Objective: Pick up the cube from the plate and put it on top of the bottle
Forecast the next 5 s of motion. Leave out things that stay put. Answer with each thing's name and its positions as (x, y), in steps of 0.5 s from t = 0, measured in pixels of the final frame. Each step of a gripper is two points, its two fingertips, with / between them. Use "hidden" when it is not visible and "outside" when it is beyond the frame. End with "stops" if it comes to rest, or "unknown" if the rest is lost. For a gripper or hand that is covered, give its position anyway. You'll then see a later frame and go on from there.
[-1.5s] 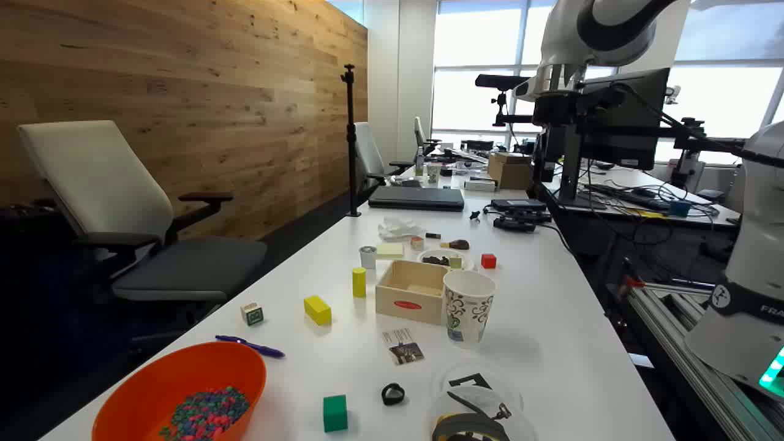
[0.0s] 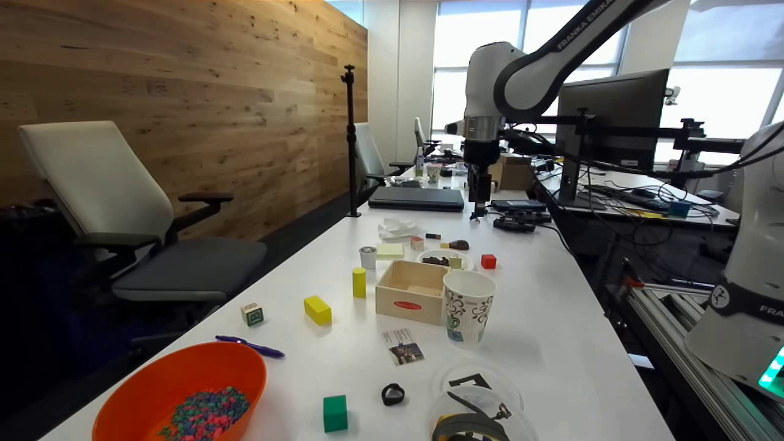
small wooden cube: (456, 262) (456, 262) (456, 262) (456, 262) (456, 262) (456, 262) (456, 260) (458, 255) (460, 250) (450, 234) (425, 220)
gripper: (472, 202)/(478, 216) (454, 212)/(458, 223) (455, 218)/(459, 230) (451, 231)/(453, 245) (452, 240)/(452, 254) (448, 245)/(449, 257) (448, 250)/(449, 262) (449, 257)/(449, 262) (456, 253)/(457, 259) (446, 230)/(446, 235) (418, 214)/(419, 219)

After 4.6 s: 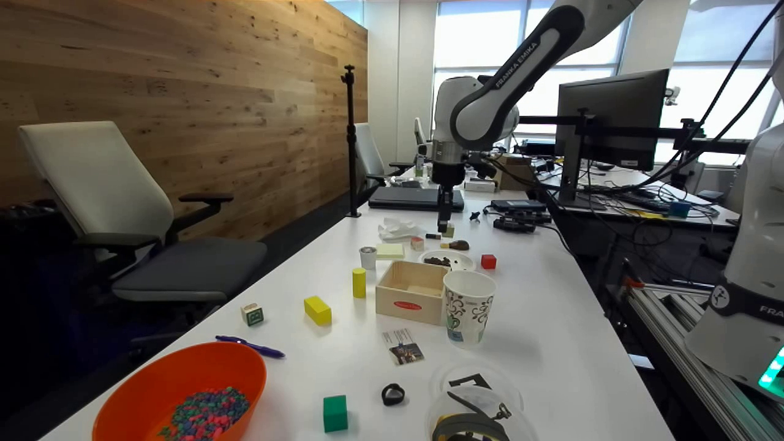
small wooden cube: (447, 230) (420, 218) (406, 217) (394, 217) (383, 221) (374, 230) (370, 238) (368, 243) stops
gripper: (441, 226)/(441, 232) (413, 212)/(414, 217) (393, 219)/(395, 225) (385, 214)/(388, 220) (375, 215)/(378, 221) (366, 226)/(369, 231) (362, 234)/(365, 240) (360, 239)/(364, 245) (356, 230)/(365, 244) (370, 216)/(381, 231) (401, 213)/(404, 227)

